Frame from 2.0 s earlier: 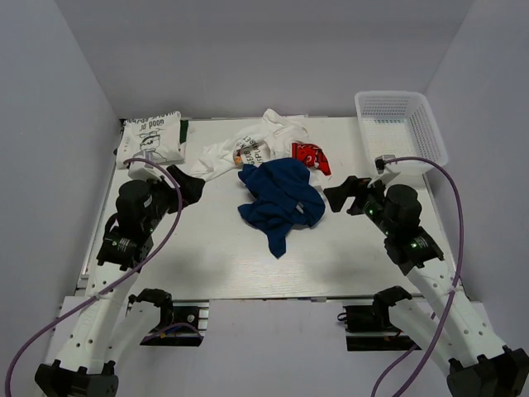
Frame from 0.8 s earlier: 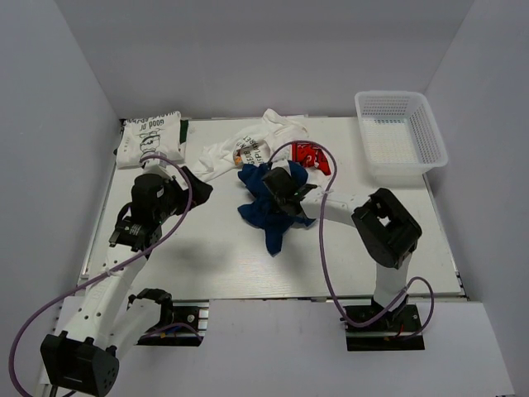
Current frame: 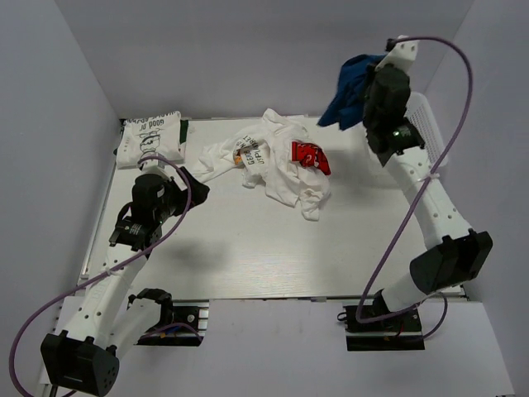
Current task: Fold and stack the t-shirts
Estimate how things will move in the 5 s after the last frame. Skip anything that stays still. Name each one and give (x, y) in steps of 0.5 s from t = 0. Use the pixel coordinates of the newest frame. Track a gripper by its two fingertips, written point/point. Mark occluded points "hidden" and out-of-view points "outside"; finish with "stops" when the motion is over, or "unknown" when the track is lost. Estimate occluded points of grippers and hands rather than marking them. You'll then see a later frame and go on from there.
navy blue t-shirt: (355, 92) (385, 124) (393, 134) stops
white t-shirt with red print: (298, 172) (298, 172) (298, 172) (327, 133) (358, 92) (382, 90) (396, 122) (402, 130) stops
white t-shirt with colorful cartoon print: (257, 151) (257, 151) (257, 151) (257, 151) (257, 151) (257, 151) (257, 151) (257, 151) (257, 150) (258, 152) (260, 163)
robot's left gripper: (185, 198)/(207, 187) (183, 198)/(206, 187) (187, 199)/(210, 188) (190, 197)/(213, 187) (190, 197)/(212, 187) (189, 200)/(212, 189) (184, 196)/(208, 184) (182, 196)/(205, 186) (182, 186)/(202, 173) (199, 174)/(199, 174) (162, 135)/(162, 135)
robot's right gripper: (375, 74)/(377, 75) (387, 95)/(413, 100) (306, 138)/(327, 127) (295, 170)/(295, 170) (339, 82)/(341, 81) (426, 44)/(428, 44) (383, 112)/(407, 118) (286, 145)/(308, 135) (250, 183)/(269, 171) (258, 171)/(258, 171) (312, 142)/(313, 141)

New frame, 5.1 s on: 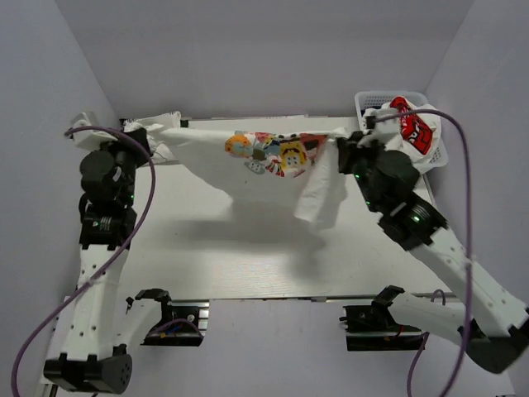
white t-shirt with colorful cartoon print: (260, 165) (253, 181) (249, 198) (270, 226) (271, 227) (271, 227) (271, 227) (271, 227) (273, 228) (276, 213) (279, 214)
robot's left gripper: (141, 128)/(141, 128) (51, 125)/(51, 125) (138, 138)/(138, 138) (160, 194)/(180, 176) (194, 240)/(216, 227) (207, 237)/(219, 231) (211, 209)/(211, 209) (193, 169)/(193, 169) (123, 185)/(123, 185) (169, 125)/(169, 125) (194, 168)/(207, 159)
robot's right gripper: (340, 137)/(342, 137) (397, 150)/(398, 149) (338, 150)/(339, 150) (322, 178)/(348, 181) (305, 225)/(329, 225) (295, 228)/(316, 228) (308, 200)/(308, 200) (335, 171)/(335, 171) (447, 164)/(447, 164) (401, 78)/(401, 78) (305, 115)/(323, 116)

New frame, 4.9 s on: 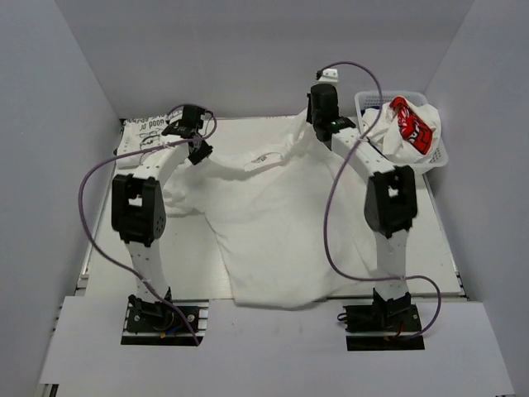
white t-shirt with colorful cartoon print: (279, 215) (279, 204) (279, 204) (272, 201) (276, 206) stops
robot's left gripper: (201, 159)/(206, 155) (190, 145)/(213, 132) (201, 184)/(223, 176) (201, 219)/(224, 210) (242, 240)/(265, 241) (227, 221)/(253, 222) (202, 215)/(227, 214) (155, 220)/(175, 208) (144, 215)/(161, 196) (219, 160)/(241, 152) (224, 173)/(247, 166)
robot's right gripper: (314, 109)/(317, 110) (310, 149)/(335, 151) (315, 217)/(338, 221) (311, 186)/(333, 192) (299, 163)/(322, 165) (317, 217)/(341, 222) (319, 215)/(342, 223) (326, 212)/(345, 222) (340, 215)/(360, 226) (333, 202)/(357, 208) (325, 203)/(347, 211)

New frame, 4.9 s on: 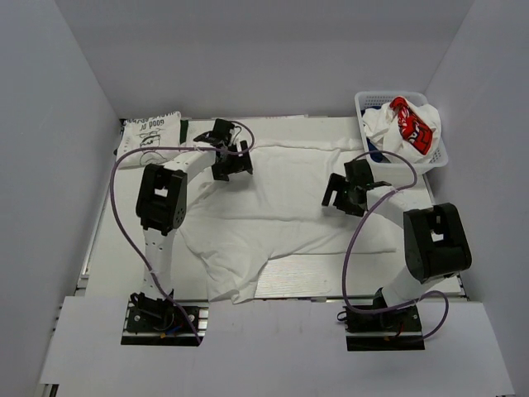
white t-shirt with colorful cartoon print: (275, 206) (273, 205) (273, 205) (273, 204) (273, 203) (273, 203) (274, 203) (274, 194) (274, 177) stops
robot's left gripper: (229, 178)/(250, 172) (183, 165)/(204, 156) (203, 162)/(225, 156) (219, 158)/(231, 155) (233, 122)/(233, 122) (222, 111)/(243, 105) (201, 174)/(225, 169) (202, 189)/(225, 185) (198, 160)/(220, 155) (190, 205)/(213, 194) (193, 266)/(212, 251)
robot's right gripper: (324, 204)/(346, 212) (327, 200)/(349, 208) (327, 199)/(349, 208) (327, 197)/(348, 206) (327, 197)/(348, 205) (328, 204)/(350, 211) (331, 213)/(355, 219) (325, 197)/(348, 201) (321, 188)/(344, 190) (312, 199)/(334, 201) (257, 253)/(276, 247)

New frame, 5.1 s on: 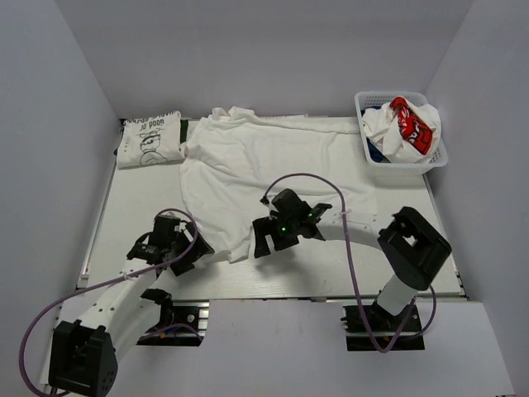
robot's left gripper: (194, 265)/(213, 251) (209, 256)/(209, 256) (202, 259)/(202, 259) (188, 282)/(206, 263) (190, 231)/(210, 213) (201, 190)/(221, 177) (202, 168)/(222, 157) (187, 215)/(207, 199) (190, 261)/(205, 246) (203, 252)/(203, 252) (203, 271)/(203, 271)
robot's right gripper: (255, 255)/(274, 248) (238, 255)/(245, 254) (250, 253)/(250, 253) (262, 281)/(278, 275) (293, 221)/(318, 220) (321, 195)/(344, 198) (320, 184)/(342, 188) (335, 188)/(358, 196) (338, 196)/(360, 206) (349, 197)/(371, 211) (365, 210)/(385, 225)

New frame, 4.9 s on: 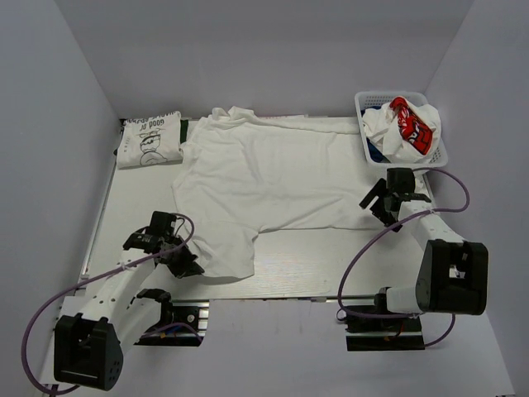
white t-shirt with colorful cartoon print: (270, 182) (269, 185) (269, 189) (272, 181) (274, 168) (274, 161) (274, 157) (274, 157) (274, 157) (270, 186) (266, 209)
robot's left gripper: (203, 271)/(203, 271) (205, 277)/(205, 277) (213, 275)/(213, 275) (223, 212)/(223, 212) (217, 152)/(217, 152) (210, 136)/(210, 136) (206, 114)/(210, 112) (199, 144)/(217, 134) (200, 176)/(219, 166) (191, 211)/(211, 198) (176, 199)/(196, 182)
robot's right gripper: (365, 208)/(385, 224) (369, 224)/(369, 224) (370, 230)/(370, 230) (369, 213)/(369, 213) (372, 192)/(372, 192) (371, 178)/(371, 178) (368, 170)/(372, 172) (348, 166)/(367, 174) (328, 186)/(347, 191) (329, 209)/(348, 215) (337, 214)/(360, 222)

